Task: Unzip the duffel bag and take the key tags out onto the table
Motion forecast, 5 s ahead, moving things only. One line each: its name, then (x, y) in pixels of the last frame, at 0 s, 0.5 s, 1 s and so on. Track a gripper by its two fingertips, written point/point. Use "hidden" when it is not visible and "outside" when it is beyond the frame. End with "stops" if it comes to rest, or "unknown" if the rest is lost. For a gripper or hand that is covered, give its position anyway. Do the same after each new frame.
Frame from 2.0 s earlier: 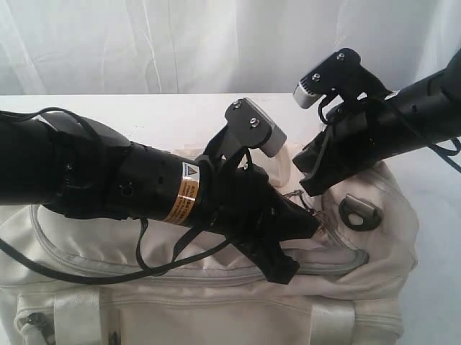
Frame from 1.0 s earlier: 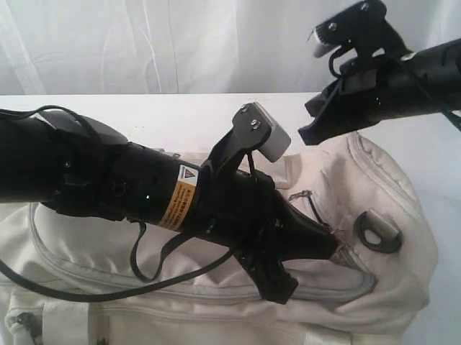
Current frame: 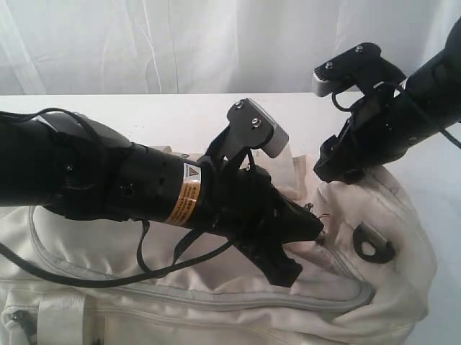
cream duffel bag: (214, 262) (208, 261) (206, 258) (207, 256) (207, 254) (207, 253) (207, 254) (207, 254) (204, 252) (201, 246) (204, 246)
robot's left gripper: (322, 232)/(325, 235) (326, 232)/(329, 236) (377, 251)/(381, 254) (372, 307)/(376, 311) (362, 298)/(366, 302) (354, 239)/(358, 243) (320, 186)/(325, 189) (324, 190)/(328, 193) (321, 194)/(325, 197) (317, 213)/(321, 216) (262, 265)/(266, 269)
robot's right gripper: (318, 175)/(352, 150) (321, 155)/(326, 153) (316, 140)/(321, 138) (341, 131)/(347, 129) (362, 111)/(387, 108) (364, 102)/(406, 96) (327, 176)/(366, 176) (318, 209)/(351, 210) (325, 209)/(329, 209) (323, 162)/(327, 163) (352, 157)/(355, 157)

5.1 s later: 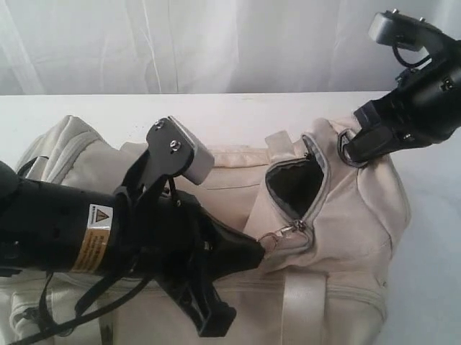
robot's left gripper: (261, 260)/(264, 264) (260, 268)/(263, 273) (260, 270)/(263, 274) (260, 270)/(263, 274) (266, 273)/(269, 277) (283, 246)/(286, 250) (302, 280)/(308, 285) (317, 287)/(323, 292) (341, 265)/(348, 270) (365, 331)/(371, 340) (366, 342)/outside
robot's right gripper: (354, 156)/(356, 156) (284, 116)/(311, 114) (292, 187)/(323, 179) (268, 189)/(294, 187) (263, 216)/(275, 215) (263, 197)/(264, 197) (256, 180)/(258, 180) (257, 182)/(259, 182) (255, 175)/(257, 175) (258, 143)/(261, 143) (276, 125)/(293, 118)

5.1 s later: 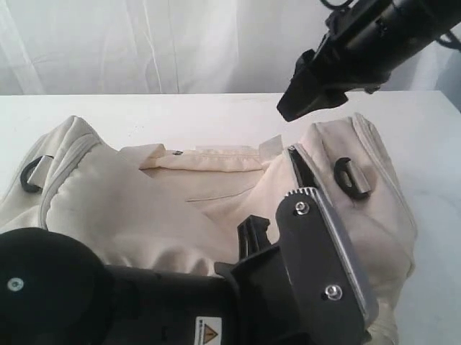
robot's left gripper: (366, 342)/outside (346, 297)/(350, 307) (363, 309)/(366, 317) outside (301, 307)/(306, 322) (271, 251)/(304, 324) (318, 323)/outside (319, 284)/(357, 334) (346, 271)/(377, 313) (341, 276)/(353, 293) (305, 250)/(316, 264)
robot's right gripper: (280, 115)/(306, 101) (327, 183)/(357, 171) (343, 222)/(344, 222) (340, 219)/(340, 219) (326, 185)/(343, 178) (306, 184)/(327, 178) (297, 204)/(317, 198) (296, 204)/(316, 198) (283, 202)/(305, 192) (290, 222)/(312, 213) (271, 204)/(272, 204)

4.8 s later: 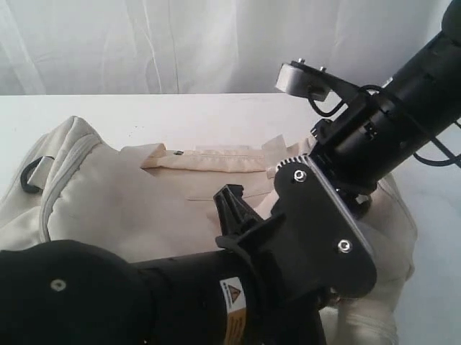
robot's left gripper: (330, 266)/(342, 282) (287, 249)/(299, 263) (277, 266)/(289, 281) (281, 231)/(323, 294) (291, 218)/(334, 263) (312, 239)/(326, 253) (318, 246)/(323, 252) (284, 247)/(289, 250) (229, 260)/(234, 263) (144, 266)/(147, 268) (64, 237)/(67, 238)
robot's right gripper: (277, 221)/(278, 220) (268, 180)/(269, 180) (287, 163)/(287, 162) (285, 161)/(286, 161) (285, 159)/(285, 159) (285, 159)/(285, 159) (285, 161)/(286, 160) (285, 159)/(285, 158) (288, 161)/(289, 161) (297, 165)/(298, 165) (310, 171)/(311, 170)

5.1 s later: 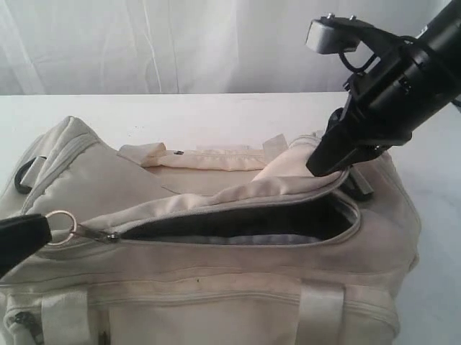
robot's left gripper: (48, 225)/(50, 226) (8, 214)/(11, 215) outside/(2, 177) outside outside outside outside outside outside outside/(1, 128) (0, 91)/(4, 94)
robot's right gripper: (310, 172)/(315, 169) (272, 139)/(288, 121) (80, 253)/(92, 187) (86, 235)/(86, 230) (120, 257)/(121, 252) (110, 271)/(110, 267) (71, 250)/(77, 233) (20, 196)/(52, 154) (29, 204)/(33, 200) (25, 234)/(26, 231) (38, 238)/(39, 234)

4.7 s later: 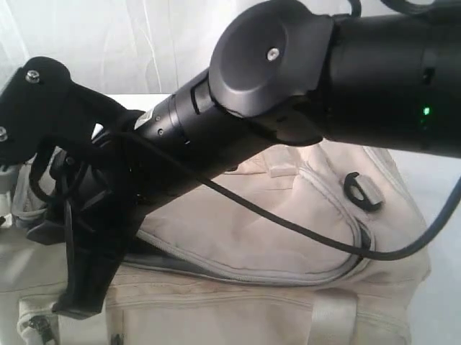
cream duffel bag: (208, 244) (216, 244) (214, 239) (212, 235) (205, 230) (202, 230) (202, 232) (202, 234) (202, 233) (202, 226) (202, 227)
robot's left gripper: outside (12, 83)/(16, 86) (30, 92)/(33, 94) outside outside/(33, 157) (1, 157)/(44, 164) (4, 160)/(46, 168) stops
robot's right gripper: (30, 242)/(31, 240) (46, 234)/(47, 231) (85, 199)/(86, 196) (97, 168)/(98, 165) (95, 104)/(97, 103) (70, 84)/(106, 66) (148, 245)/(163, 187) (155, 221)/(168, 182) (161, 149)/(162, 146) (227, 37)/(228, 37) (253, 99)/(281, 106)

